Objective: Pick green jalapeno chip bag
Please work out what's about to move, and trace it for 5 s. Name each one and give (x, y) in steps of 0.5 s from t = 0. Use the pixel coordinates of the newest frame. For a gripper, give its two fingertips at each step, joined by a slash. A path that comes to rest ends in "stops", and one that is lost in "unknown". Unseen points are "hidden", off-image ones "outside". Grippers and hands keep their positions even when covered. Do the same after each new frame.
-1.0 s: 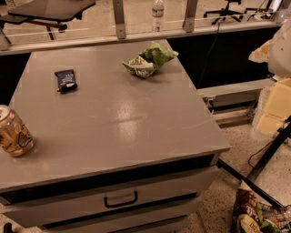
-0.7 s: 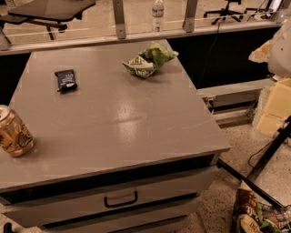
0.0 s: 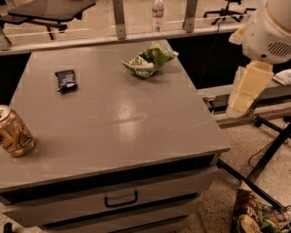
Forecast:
green jalapeno chip bag: (150, 61) (150, 61) (150, 61) (150, 61) (150, 61) (150, 61) (150, 61) (148, 60) (145, 59) (144, 58) (143, 58)
robot gripper: (233, 114)/(231, 40) (205, 85)/(205, 17) (185, 67)/(188, 8) (172, 59)/(177, 8) (164, 61)/(170, 11) (159, 70)/(164, 23) (155, 76)/(158, 35) (153, 74)/(156, 43) (151, 73)/(154, 52) (151, 69)/(152, 57) (151, 67)/(152, 57)

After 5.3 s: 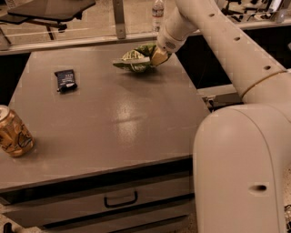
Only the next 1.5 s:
green jalapeno chip bag: (143, 58) (140, 53) (139, 48) (139, 46)
robot gripper: (151, 65)/(152, 58) (150, 60)/(151, 51) (150, 54)/(151, 46) (151, 51)/(152, 42)

